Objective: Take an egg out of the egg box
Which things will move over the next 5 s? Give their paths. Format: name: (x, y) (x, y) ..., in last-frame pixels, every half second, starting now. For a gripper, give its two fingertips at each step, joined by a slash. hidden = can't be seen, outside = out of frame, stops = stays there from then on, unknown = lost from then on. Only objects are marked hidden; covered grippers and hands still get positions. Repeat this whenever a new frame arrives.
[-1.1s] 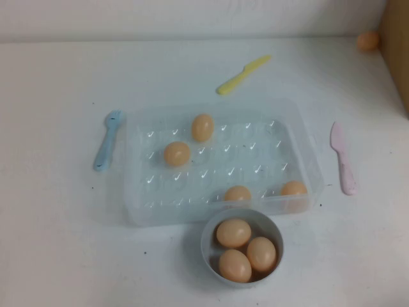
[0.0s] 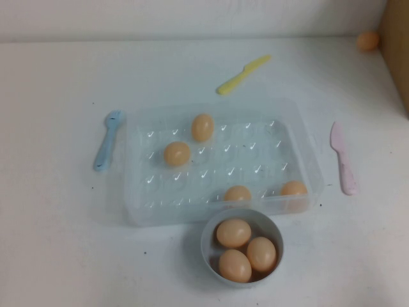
brown egg: (294, 194) (294, 194) (294, 194) (294, 194) (294, 194) (294, 194) (294, 194) (294, 194) (296, 196) (298, 199) (302, 197)
robot's right gripper: outside outside outside outside (331, 114)/(331, 114) (291, 152)/(292, 151) (276, 176)/(294, 164) (275, 183)/(297, 169) (284, 195)/(306, 180) (280, 206)/(302, 191) (282, 207)/(300, 195)

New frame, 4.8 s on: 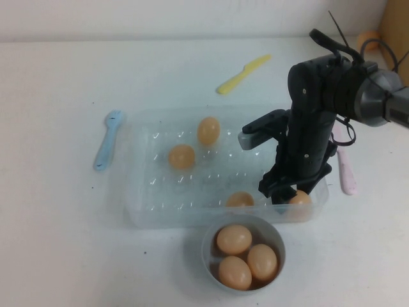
brown egg: (299, 203) (307, 187) (256, 209) (236, 233) (232, 245) (223, 246) (218, 246) stops
robot's right gripper: (279, 208)/(300, 195) (289, 192)/(307, 179) (242, 178)/(262, 160) (215, 251)/(231, 230) (214, 256)/(234, 230) (219, 187)/(227, 179) (289, 171)/(289, 171) (345, 209)/(345, 209) outside outside outside

